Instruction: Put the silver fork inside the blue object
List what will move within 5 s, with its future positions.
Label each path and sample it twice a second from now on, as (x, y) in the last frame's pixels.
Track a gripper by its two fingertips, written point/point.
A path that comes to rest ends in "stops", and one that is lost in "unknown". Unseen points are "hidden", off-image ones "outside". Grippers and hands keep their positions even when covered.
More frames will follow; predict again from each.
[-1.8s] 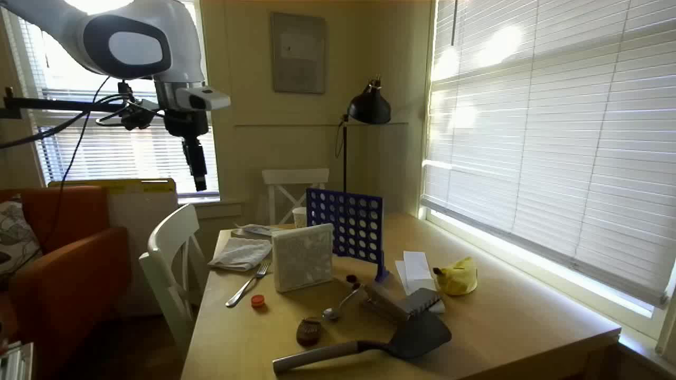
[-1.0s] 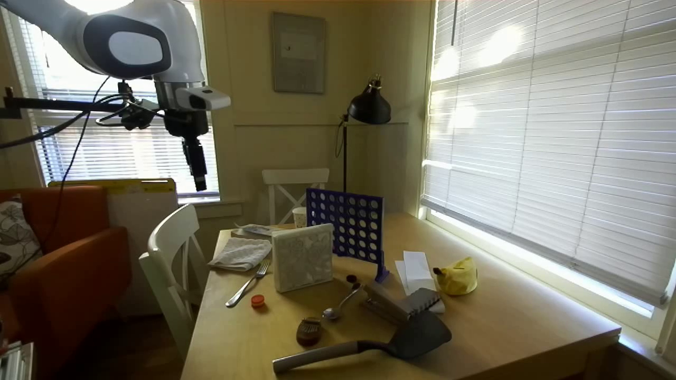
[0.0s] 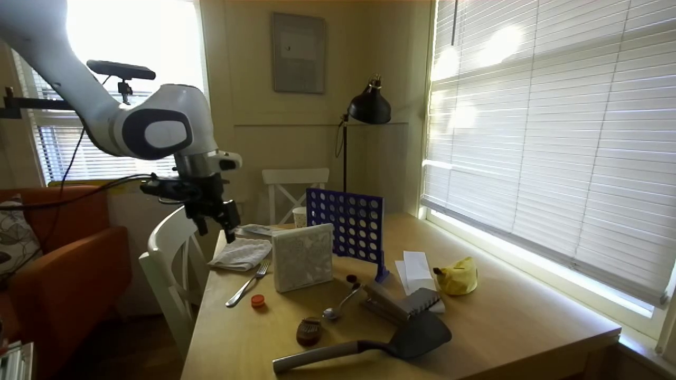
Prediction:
silver fork: (247, 285) (247, 285) (247, 285) (247, 285) (247, 285) (247, 285) (247, 285) (249, 285) (247, 265) (254, 222) (269, 172)
gripper: (231, 240)/(206, 233) (235, 246)/(209, 241) (243, 258)/(216, 253) (256, 272)/(229, 268) (259, 275)/(240, 273) (259, 276)/(246, 275) (261, 276)/(251, 275) (259, 278)/(254, 278) (256, 274)/(253, 273) (251, 202)/(249, 202) (272, 151)/(269, 151)

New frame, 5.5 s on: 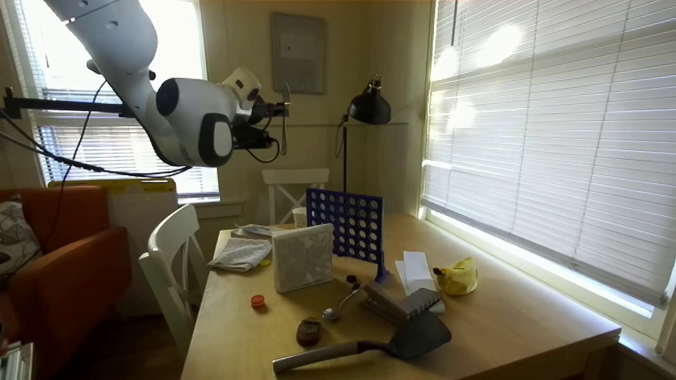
silver fork: (285, 118) (297, 126) (307, 134) (309, 142) (316, 140) (315, 154) stops
gripper: (286, 113)/(283, 114) (305, 122)/(302, 122) (306, 127)/(304, 127) (311, 134)/(308, 134) (316, 134)/(314, 134) (316, 148)/(313, 148) stops

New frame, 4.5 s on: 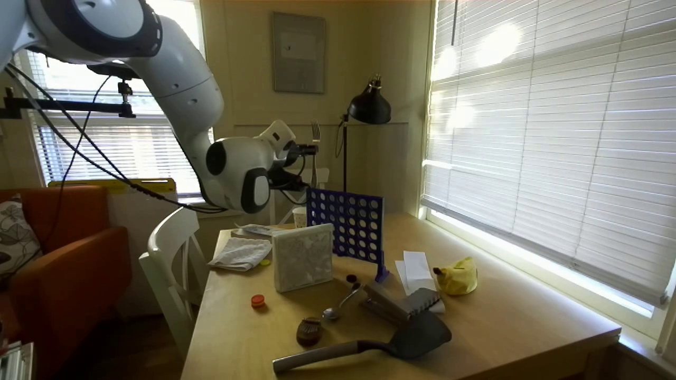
gripper: (315, 149)/(313, 149) (315, 149)/(313, 149) (315, 149)/(313, 149) (317, 149)/(314, 149) (321, 151)/(319, 150) (320, 152)/(318, 152) (318, 158)/(316, 157) (316, 161)/(313, 161) (320, 160)/(307, 158) (323, 147)/(300, 144) (323, 117)/(300, 118)

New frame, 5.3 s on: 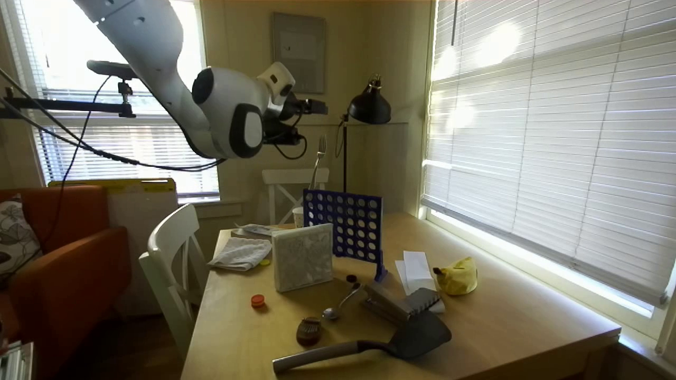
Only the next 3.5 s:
gripper: (325, 111)/(301, 112) (331, 85)/(308, 88) (359, 73)/(333, 79) (356, 78)/(330, 85) (343, 80)/(319, 92) (341, 83)/(318, 97) (321, 71)/(298, 85) (314, 75)/(291, 85)

